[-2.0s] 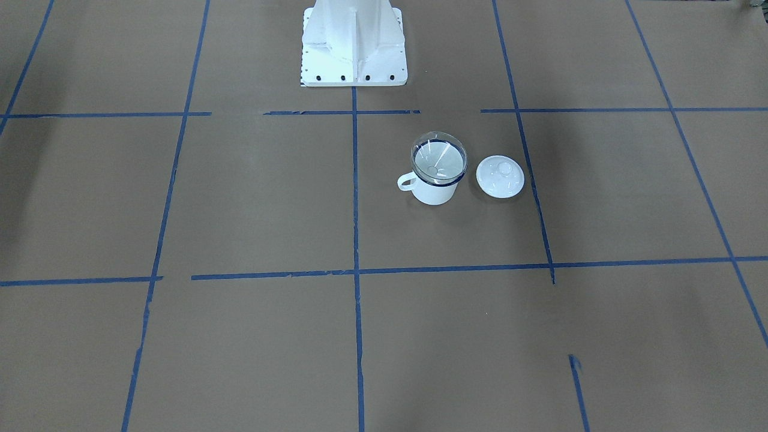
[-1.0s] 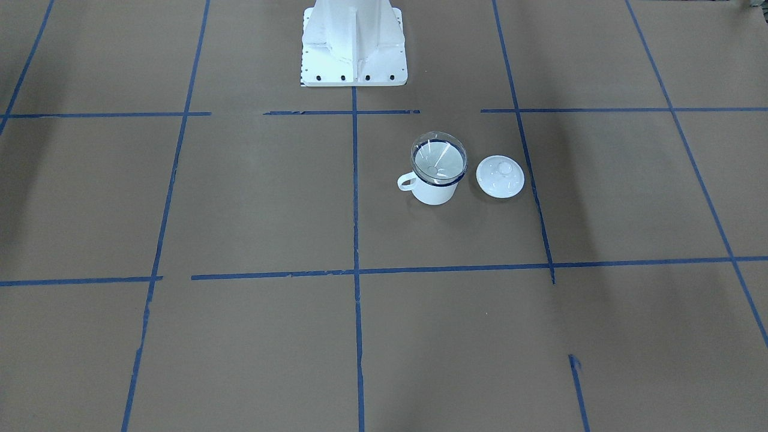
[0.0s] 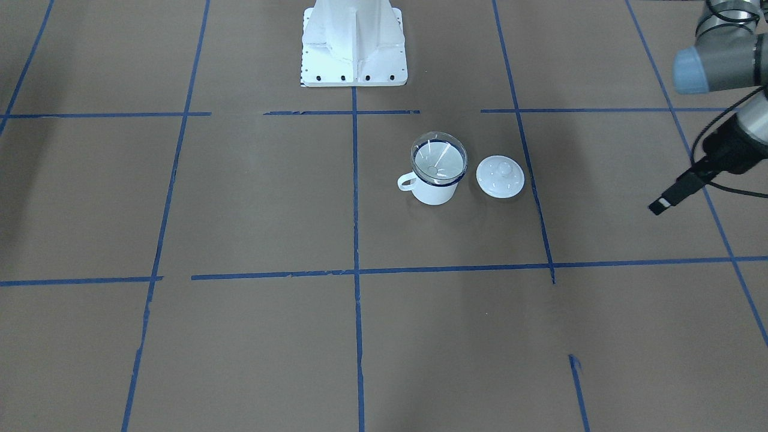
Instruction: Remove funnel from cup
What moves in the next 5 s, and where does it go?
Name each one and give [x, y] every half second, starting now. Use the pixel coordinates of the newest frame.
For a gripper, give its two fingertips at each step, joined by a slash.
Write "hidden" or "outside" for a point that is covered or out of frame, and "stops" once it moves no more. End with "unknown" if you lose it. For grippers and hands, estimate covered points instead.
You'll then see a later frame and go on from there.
clear plastic funnel: [439, 161] [439, 161] [439, 161] [439, 161] [439, 161] [439, 160] [439, 160] [453, 165] [486, 201] [516, 237] [526, 272]
robot's left gripper: [675, 193]/[654, 210] [539, 182]/[513, 208] [462, 152]/[433, 179] [439, 152]/[411, 178] [437, 161]/[414, 181] [432, 170]/[421, 180] [425, 172]/[424, 173] [429, 158]/[428, 159] [460, 186]/[459, 187] [514, 248]/[513, 249] [553, 316]/[553, 317]

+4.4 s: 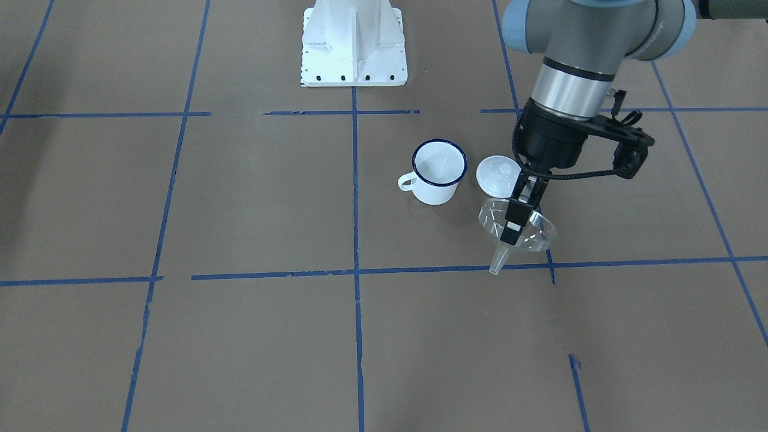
clear plastic funnel: [515, 232] [525, 267] [535, 303] [521, 309] [510, 311] [507, 319] stops
robot's left gripper: [507, 237]/[506, 238] [548, 310]/[549, 311] [557, 323]/[557, 324] [519, 314]/[519, 315] [514, 321]/[514, 322] [513, 321]/[513, 323] [514, 295]/[510, 311] [538, 229]/[520, 250] [562, 181]/[538, 204] [534, 161]/[509, 183] [520, 160]/[495, 181]

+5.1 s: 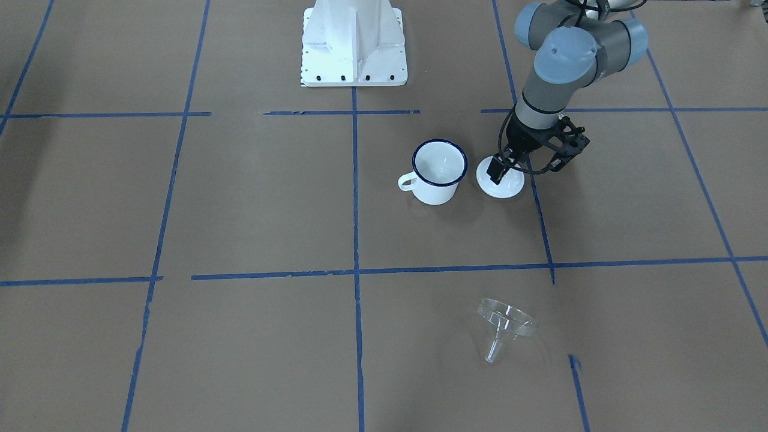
white round lid: [500, 176] [500, 176] [500, 176] [498, 172] [499, 157] [478, 153] [456, 150] [443, 149] [442, 153] stops
robot's left gripper: [518, 161]/[494, 181] [515, 163]/[494, 181] [507, 165]/[495, 176] [504, 163]/[494, 171] [505, 146]/[495, 155] [483, 133]/[473, 144] [453, 134]/[442, 145] [450, 137]/[440, 148] [447, 143]/[436, 153] stops

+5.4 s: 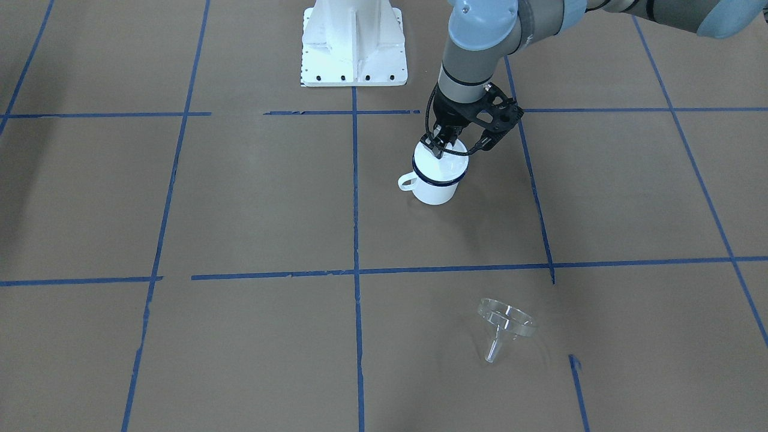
robot's left gripper: [448, 145]/[437, 155] [448, 146]/[437, 157] [448, 148]/[437, 158] [452, 143]/[433, 161] [513, 163]/[479, 186] [696, 188]/[651, 204] outside outside outside outside outside

